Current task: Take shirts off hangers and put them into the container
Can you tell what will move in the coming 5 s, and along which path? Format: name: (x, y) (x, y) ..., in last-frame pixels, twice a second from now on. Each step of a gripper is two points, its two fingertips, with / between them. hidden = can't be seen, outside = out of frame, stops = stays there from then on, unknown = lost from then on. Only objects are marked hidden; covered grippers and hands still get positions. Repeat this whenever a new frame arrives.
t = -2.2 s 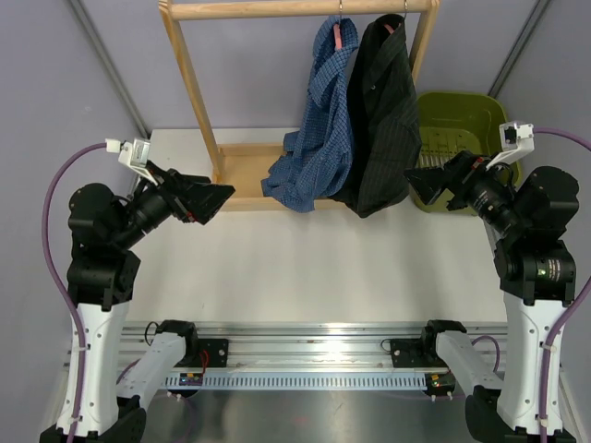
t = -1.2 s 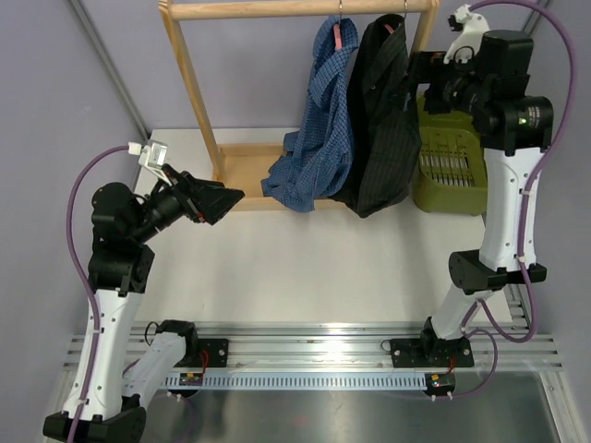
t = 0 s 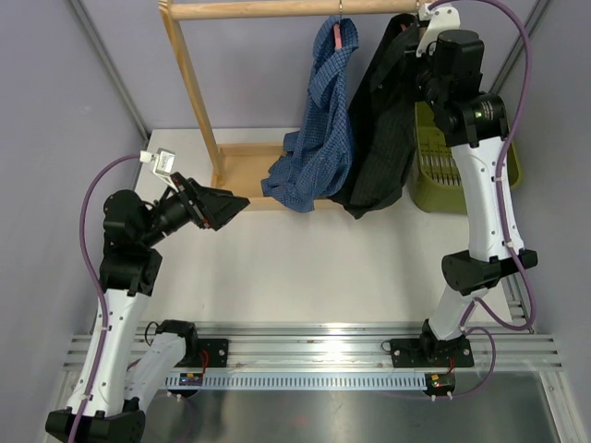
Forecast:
dark pinstriped shirt: (381, 124) (380, 125) (388, 122) (397, 141) (408, 187) (405, 217) (392, 234) (380, 249) stops
pink hanger: (399, 66) (388, 69) (396, 70) (411, 88) (417, 131) (391, 162) (368, 183) (349, 201) (345, 204) (342, 209) (343, 210)
robot's left gripper: (232, 193)/(248, 198) (233, 195)/(248, 200) (233, 196)/(248, 202) (232, 195)/(248, 201) (230, 184)/(246, 191) (252, 178)/(261, 195) (307, 179)/(319, 197) (325, 178)/(342, 196) (328, 170)/(351, 192) (295, 170)/(319, 192) (310, 162)/(334, 181)
robot's right gripper: (403, 78)/(412, 77) (401, 79)/(403, 79) (412, 82)/(414, 82) (437, 94)/(439, 94) (455, 163)/(457, 163) (395, 193)/(397, 192) (378, 209)/(379, 208) (380, 212)/(381, 211) (379, 214)/(379, 213) (381, 220)/(382, 219) (381, 221)/(382, 220)

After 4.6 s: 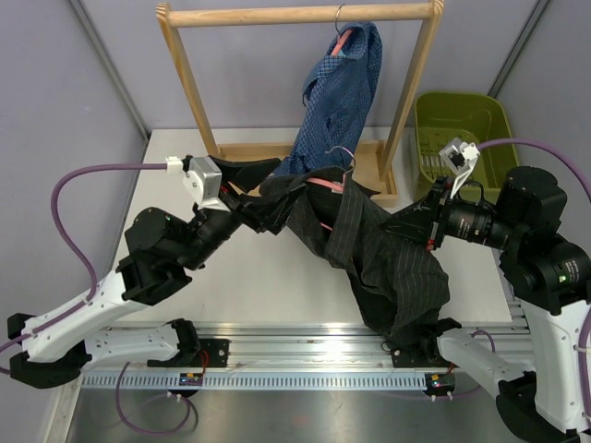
dark pinstriped shirt: (376, 249) (376, 249) (376, 249) (375, 249) (375, 249) (375, 249) (372, 248) (354, 243) (336, 238) (331, 230) (329, 228)
pink hanger: (343, 210) (343, 210) (342, 208) (342, 208) (342, 208) (342, 209) (340, 208) (325, 195) (309, 182) (317, 171) (314, 165)
robot's left gripper: (283, 161)/(307, 184) (315, 163)/(340, 182) (343, 172)/(368, 192) (319, 181)/(330, 190) (327, 181)/(337, 188) (333, 176)/(343, 183) (350, 172)/(356, 176) (358, 165)/(358, 165) (311, 143)/(311, 143) (327, 131)/(327, 131) (325, 129)/(325, 129)
robot's right gripper: (381, 221)/(382, 220) (381, 221)/(382, 220) (380, 218)/(381, 217) (380, 219)/(381, 218) (379, 218)/(380, 216) (381, 219)/(382, 218) (381, 221)/(382, 220) (381, 217)/(382, 215) (375, 226)/(387, 212) (364, 229)/(376, 218) (374, 224)/(391, 211)

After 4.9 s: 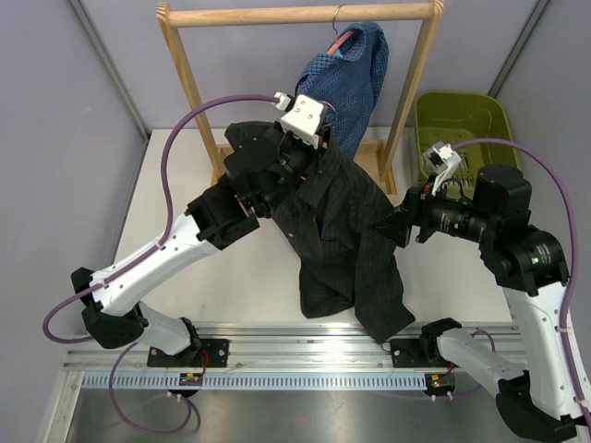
dark pinstriped shirt: (329, 229) (330, 225) (326, 214) (327, 211) (325, 206) (282, 195) (256, 193) (284, 206) (294, 203) (297, 196) (293, 191)
pink hanger: (315, 166) (311, 161) (310, 144) (309, 141) (300, 141) (257, 126) (239, 122) (282, 135) (298, 126) (298, 115) (284, 111)
robot's left gripper: (325, 127)/(325, 128) (317, 123)/(317, 123) (322, 102)/(322, 102) (307, 97)/(307, 97) (294, 96)/(294, 96) (203, 57)/(203, 57) (237, 73)/(237, 73) (302, 97)/(302, 97) (314, 85)/(314, 85) (312, 64)/(312, 64) (284, 55)/(284, 55)
robot's right gripper: (371, 225)/(387, 213) (372, 224)/(389, 216) (372, 230)/(372, 230) (375, 219)/(376, 218) (375, 212)/(376, 211) (394, 225)/(405, 221) (364, 227)/(380, 220) (350, 217)/(363, 208) (353, 221)/(366, 210) (350, 220)/(355, 216) (359, 221)/(359, 221)

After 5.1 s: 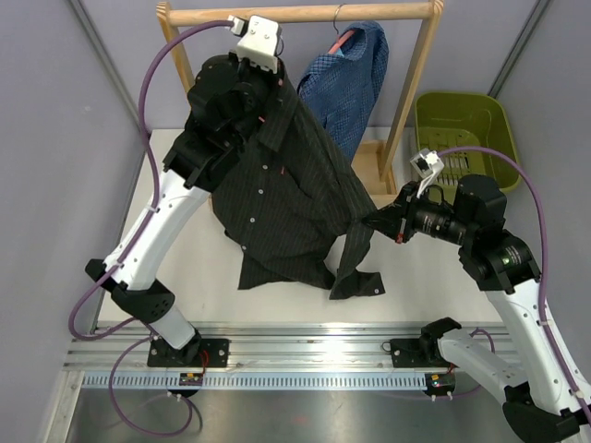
dark pinstriped shirt: (291, 190) (290, 189) (304, 188) (301, 191) (299, 195) (296, 200) (296, 205) (298, 211) (299, 211) (301, 213) (304, 214)
pink hanger: (279, 111) (255, 114) (249, 115) (260, 120) (262, 124) (271, 128) (265, 127) (278, 134) (281, 134) (284, 135) (287, 136)
robot's left gripper: (272, 57)/(272, 57) (242, 61)/(243, 61) (232, 62)/(233, 62) (240, 72)/(240, 72) (231, 82)/(231, 82) (230, 93)/(230, 93) (225, 89)/(225, 89) (252, 99)/(252, 99) (258, 97)/(258, 97) (259, 101)/(260, 101) (259, 105)/(259, 105)
robot's right gripper: (364, 219)/(364, 219) (404, 196)/(404, 196) (419, 200)/(419, 200) (416, 206)/(416, 206) (415, 206)/(415, 206) (408, 211)/(408, 211) (393, 205)/(423, 211) (368, 213)/(388, 201) (364, 216)/(379, 203) (365, 213)/(381, 200) (364, 201)/(373, 195)

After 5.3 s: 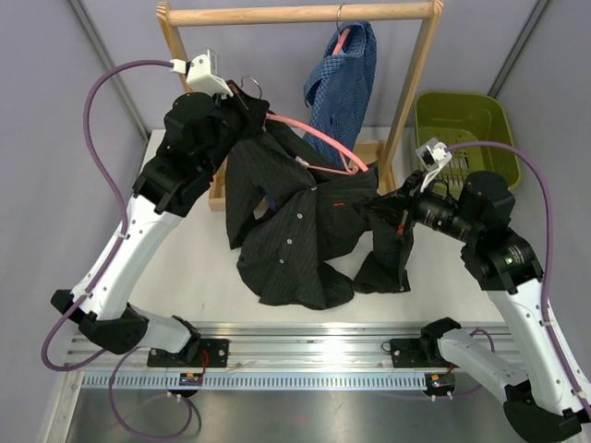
dark pinstriped shirt: (306, 215) (302, 218) (302, 225) (311, 247) (313, 255) stops
pink hanger: (289, 137) (301, 134) (323, 143) (330, 147) (333, 147) (323, 198) (336, 218) (351, 234) (369, 229) (387, 224) (413, 201)
robot's left gripper: (265, 102)/(265, 102) (262, 96)/(262, 96) (274, 109)/(274, 109) (280, 116)/(280, 116) (293, 86)/(293, 86) (311, 171)/(311, 171) (338, 197)/(338, 197) (353, 188)/(353, 188) (358, 186)/(359, 186) (325, 180)/(359, 195) (255, 166)/(294, 174)
robot's right gripper: (367, 203)/(367, 203) (373, 222)/(373, 222) (368, 220)/(368, 220) (365, 218)/(365, 218) (375, 240)/(398, 240) (413, 190)/(446, 193) (369, 215)/(390, 208) (356, 230)/(371, 224) (361, 232)/(363, 231) (383, 224)/(386, 223) (415, 205)/(419, 205)

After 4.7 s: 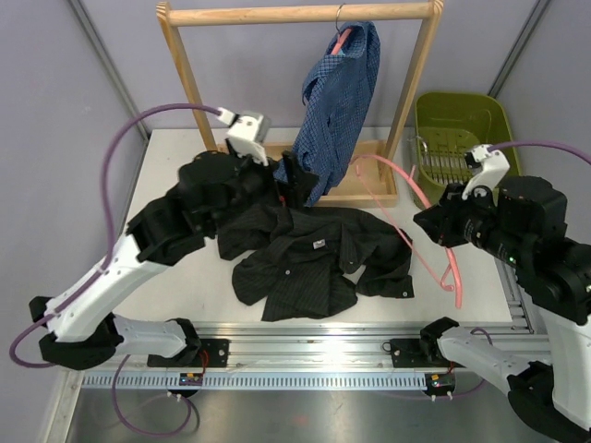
pink hanger: (417, 214) (408, 189) (395, 123) (391, 82) (390, 72) (387, 71) (384, 74) (383, 75) stops
robot's left gripper: (280, 165)/(317, 176) (258, 181)/(296, 190) (250, 194)/(287, 202) (246, 200)/(282, 207) (246, 203)/(282, 210) (245, 204)/(281, 210) (246, 203)/(281, 209) (248, 204)/(283, 211) (248, 206)/(283, 213) (242, 210)/(275, 217) (243, 213)/(276, 220)
robot's right gripper: (415, 215)/(419, 214) (406, 189)/(410, 189) (394, 124)/(398, 124) (388, 88)/(392, 88) (390, 66)/(394, 66) (386, 75)/(391, 75) (370, 83)/(410, 83) (404, 144)/(445, 145) (342, 245)/(370, 241) (296, 250)/(325, 238) (299, 224)/(329, 214)

